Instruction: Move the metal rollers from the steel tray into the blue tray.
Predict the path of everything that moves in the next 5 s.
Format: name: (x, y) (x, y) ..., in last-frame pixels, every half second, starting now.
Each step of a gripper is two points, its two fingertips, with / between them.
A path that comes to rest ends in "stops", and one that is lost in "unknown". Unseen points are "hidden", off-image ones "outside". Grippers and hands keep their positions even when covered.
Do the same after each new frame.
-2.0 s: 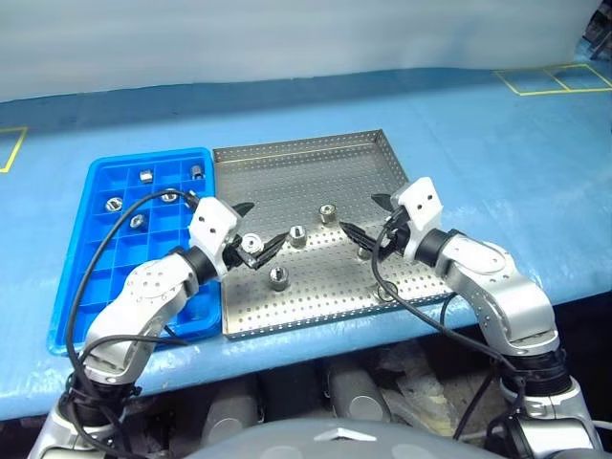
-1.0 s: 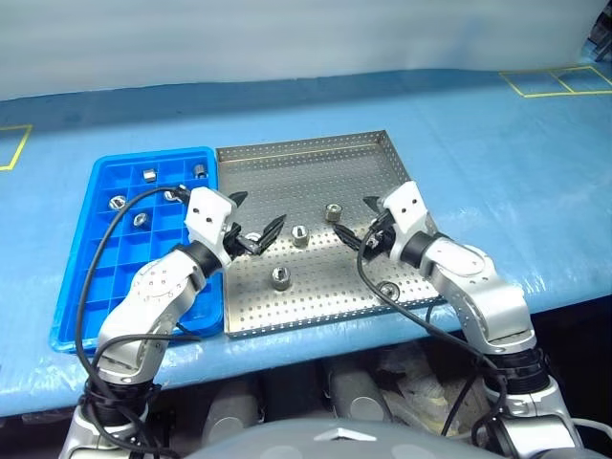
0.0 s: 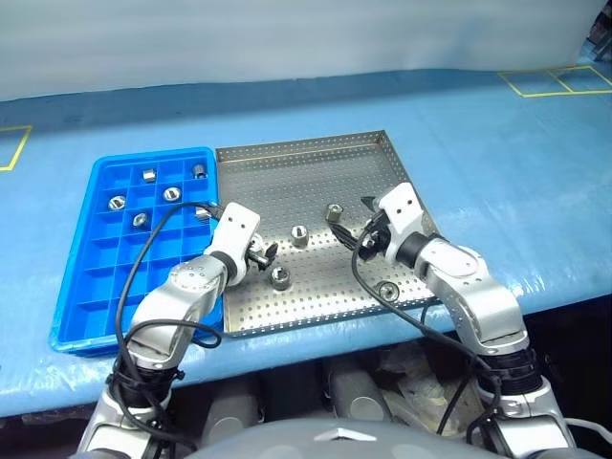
metal roller: (254, 244) (254, 244) (252, 245) (260, 225) (143, 207) (119, 239) (119, 241) (117, 243) (115, 245) (101, 254) (98, 256)
metal roller: (280, 278) (280, 278) (278, 278) (279, 278) (283, 277) (293, 277) (293, 277) (290, 277) (288, 277) (278, 278) (275, 276)
metal roller: (299, 236) (299, 236) (297, 236) (297, 236) (302, 236) (313, 237) (313, 237) (310, 237) (307, 236) (297, 236) (294, 236)
metal roller: (334, 213) (332, 213) (330, 212) (331, 212) (336, 213) (347, 215) (347, 215) (344, 215) (340, 214) (329, 212) (326, 212)
metal roller: (367, 250) (367, 250) (365, 249) (365, 249) (370, 251) (380, 255) (380, 255) (377, 254) (375, 252) (366, 247) (363, 246)
metal roller: (386, 292) (386, 292) (385, 291) (385, 291) (389, 293) (399, 298) (399, 298) (396, 297) (393, 296) (384, 290) (382, 289)
left gripper: (249, 225)/(277, 243) (247, 227)/(274, 236) (250, 235)/(273, 243) (254, 212)/(278, 213) (132, 198)/(156, 197) (108, 229)/(134, 227) (100, 229)/(131, 230) (172, 220)/(206, 228) (244, 210)/(281, 226) (267, 253)/(294, 271) (267, 266)/(288, 283)
right gripper: (328, 223)/(361, 198) (328, 219)/(361, 194) (331, 217)/(364, 193) (326, 218)/(360, 194) (314, 219)/(346, 195) (307, 222)/(339, 197) (308, 222)/(339, 197) (312, 222)/(345, 198) (317, 223)/(350, 199) (336, 221)/(370, 201) (334, 221)/(369, 201)

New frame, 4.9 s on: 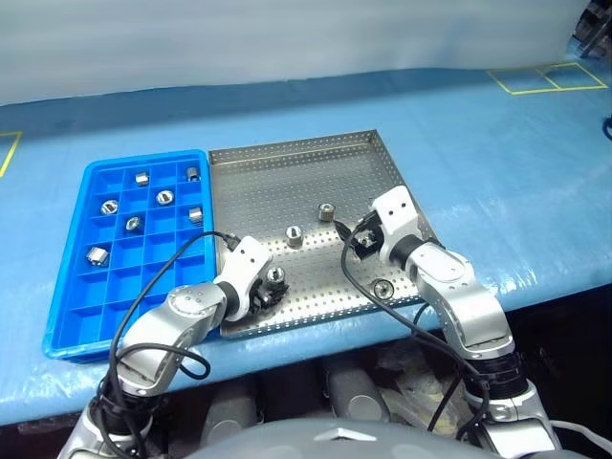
metal roller: (98, 256) (98, 256) (102, 252) (109, 248) (114, 245) (119, 241) (103, 252) (80, 271) (74, 275) (74, 275) (82, 267)
metal roller: (274, 278) (275, 269) (175, 225) (150, 251) (144, 266) (148, 271) (135, 283) (116, 299) (111, 303) (111, 304) (118, 297)
metal roller: (294, 236) (295, 236) (298, 236) (303, 236) (306, 236) (311, 237) (299, 237) (281, 237) (274, 241) (260, 232) (168, 229)
metal roller: (326, 212) (326, 212) (331, 213) (337, 214) (340, 214) (345, 215) (332, 214) (312, 212) (306, 211) (304, 211) (312, 211)
metal roller: (363, 246) (363, 246) (367, 248) (372, 251) (374, 252) (379, 255) (368, 249) (350, 243) (345, 242) (345, 242) (352, 244)
metal roller: (382, 289) (382, 289) (385, 291) (389, 293) (392, 295) (397, 297) (386, 291) (370, 284) (367, 283) (367, 282) (372, 285)
left gripper: (267, 267)/(289, 285) (267, 261)/(287, 273) (164, 220)/(187, 228) (138, 247)/(164, 254) (132, 261)/(158, 268) (161, 225)/(200, 231) (247, 218)/(279, 229) (275, 221)/(303, 233) (271, 230)/(293, 237) (255, 223)/(277, 227) (169, 219)/(192, 226)
right gripper: (334, 221)/(369, 201) (334, 221)/(369, 201) (325, 221)/(360, 198) (319, 223)/(352, 199) (316, 222)/(350, 198) (316, 223)/(350, 199) (334, 239)/(365, 211) (342, 244)/(372, 216) (342, 240)/(375, 213) (338, 236)/(372, 209) (320, 242)/(351, 213)

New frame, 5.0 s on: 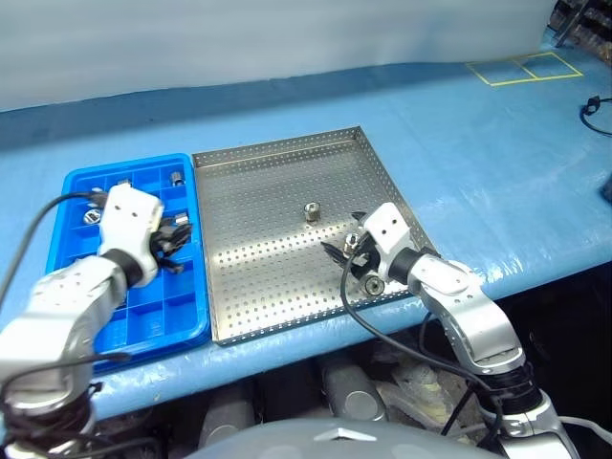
metal roller: (82, 267) (99, 255) (116, 243) (125, 236) (124, 238) (114, 246) (113, 245) (112, 246) (116, 242) (126, 236) (133, 231)
metal roller: (118, 297) (132, 286) (146, 275) (154, 269) (153, 270) (143, 276) (143, 276) (142, 277) (146, 274) (154, 267) (160, 264)
metal roller: (168, 229) (139, 258) (109, 286) (107, 305) (106, 306) (96, 315) (97, 315) (96, 316) (100, 310) (107, 303) (112, 299)
metal roller: (312, 211) (326, 214) (340, 216) (347, 217) (345, 217) (337, 214) (338, 209) (323, 198) (264, 201) (219, 220) (204, 229)
metal roller: (352, 244) (364, 249) (375, 254) (382, 257) (381, 256) (376, 252) (375, 252) (374, 252) (379, 254) (387, 257) (392, 260)
metal roller: (372, 285) (382, 291) (393, 297) (399, 301) (397, 300) (392, 295) (391, 295) (390, 295) (395, 298) (403, 303) (406, 307)
left gripper: (169, 219)/(192, 226) (141, 245)/(165, 250) (113, 272)/(137, 275) (89, 282)/(123, 284) (130, 237)/(169, 240) (250, 224)/(280, 245) (264, 231)/(295, 251) (273, 236)/(305, 255) (203, 229)/(240, 243) (183, 238)/(223, 251) (188, 247)/(229, 260)
right gripper: (320, 242)/(351, 213) (314, 246)/(342, 217) (307, 251)/(334, 221) (305, 252)/(331, 223) (310, 241)/(338, 214) (326, 215)/(357, 195) (324, 209)/(351, 195) (306, 199)/(332, 188) (247, 208)/(269, 190) (205, 230)/(224, 208) (192, 241)/(210, 216)

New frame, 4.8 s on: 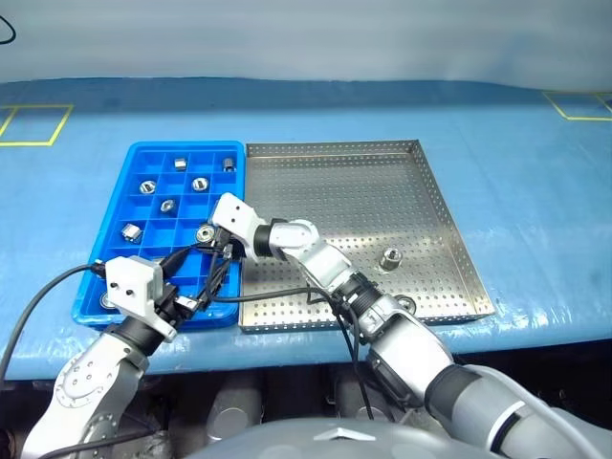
metal roller: (131, 232) (137, 229) (142, 225) (156, 218) (164, 213) (164, 214) (145, 224) (127, 233) (122, 236) stops
metal roller: (158, 265) (163, 262) (168, 258) (179, 252) (186, 248) (185, 249) (170, 258) (154, 267) stops
metal roller: (110, 301) (115, 295) (121, 290) (134, 279) (140, 274) (139, 274) (124, 287) (109, 300) (106, 303) stops
metal roller: (206, 234) (202, 220) (198, 207) (204, 213) (214, 220) (215, 225) (200, 229) (186, 234) stops
metal roller: (390, 259) (395, 261) (400, 263) (410, 269) (417, 272) (417, 272) (402, 265) (387, 258) (384, 257) (383, 258) (330, 240)
metal roller: (404, 306) (409, 308) (413, 311) (422, 317) (427, 321) (427, 321) (415, 312) (403, 303) stops
left gripper: (190, 247)/(230, 260) (185, 249)/(226, 261) (180, 251)/(221, 261) (185, 267)/(228, 273) (184, 276)/(227, 279) (190, 265)/(233, 271) (226, 236)/(265, 249) (262, 208)/(297, 226) (269, 204)/(303, 225) (269, 204)/(303, 226) (214, 189)/(253, 202)
right gripper: (193, 246)/(211, 222) (190, 233)/(207, 208) (187, 220)/(204, 195) (195, 226)/(211, 202) (203, 232)/(221, 204) (212, 225)/(233, 192) (274, 234)/(297, 209) (336, 243)/(362, 227) (360, 249)/(385, 235) (365, 254)/(386, 240) (312, 240)/(331, 223)

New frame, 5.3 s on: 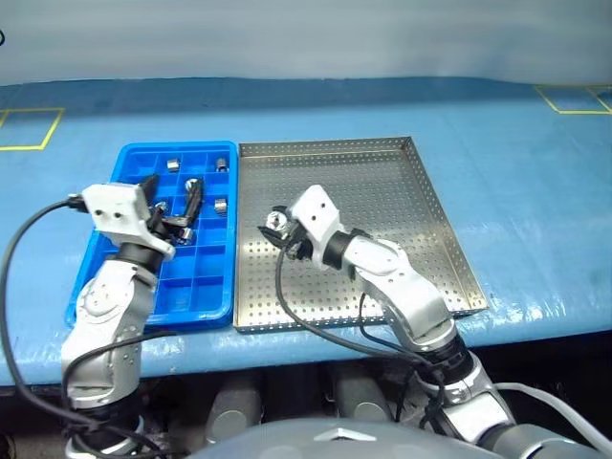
metal roller: (124, 235) (130, 232) (129, 232) (135, 228) (137, 227) (128, 232) (119, 239) (121, 237) (123, 236) stops
metal roller: (152, 268) (157, 264) (156, 264) (161, 261) (162, 260) (155, 265) (147, 271) (150, 270) (152, 269) stops
metal roller: (277, 223) (234, 238) (218, 246) (217, 250) (219, 257) (217, 261) (209, 265) (211, 263) (213, 262) stops
metal roller: (401, 302) (405, 306) (403, 304) (406, 307) (407, 308) (403, 304) (396, 299) (393, 300) (383, 296) (379, 293) (273, 218)
left gripper: (158, 174)/(202, 178) (136, 194)/(182, 197) (154, 231)/(196, 240) (140, 255)/(184, 266) (168, 249)/(209, 264) (222, 236)/(256, 254) (251, 230)/(281, 251) (248, 229)/(280, 249) (245, 229)/(276, 250) (242, 229)/(274, 249) (186, 200)/(227, 213)
right gripper: (258, 228)/(277, 207) (219, 248)/(236, 223) (205, 257)/(221, 232) (205, 260)/(219, 236) (215, 239)/(234, 206) (359, 253)/(382, 235) (417, 274)/(424, 232) (393, 299)/(395, 263) (380, 306)/(374, 271) (372, 302)/(370, 281) (261, 229)/(275, 204)

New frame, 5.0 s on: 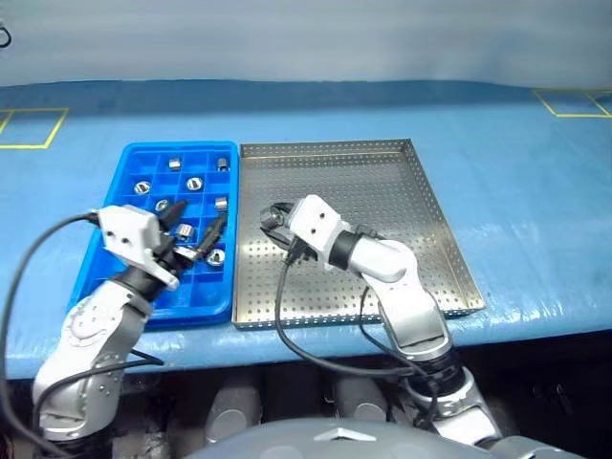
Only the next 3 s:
metal roller: (126, 234) (132, 230) (144, 222) (149, 219) (150, 218) (142, 224) (109, 245)
metal roller: (154, 266) (158, 261) (168, 255) (172, 252) (173, 252) (167, 257) (139, 276)
metal roller: (107, 297) (111, 291) (122, 282) (126, 278) (127, 277) (120, 285) (92, 311)
metal roller: (185, 232) (190, 230) (201, 226) (205, 225) (206, 224) (198, 227) (169, 241)
metal roller: (215, 258) (220, 256) (228, 253) (232, 252) (233, 252) (225, 256) (201, 267)
metal roller: (273, 218) (228, 261) (177, 283) (178, 273) (187, 279) (185, 286) (162, 304)
left gripper: (186, 200)/(227, 213) (89, 216)/(140, 223) (101, 254)/(150, 259) (116, 268)/(165, 273) (149, 242)/(194, 252) (202, 215)/(242, 231) (251, 215)/(284, 234)
right gripper: (261, 229)/(275, 204) (218, 274)/(231, 245) (170, 299)/(179, 268) (176, 278)/(186, 249) (202, 241)/(219, 204) (273, 203)/(298, 171) (328, 231)/(356, 205)

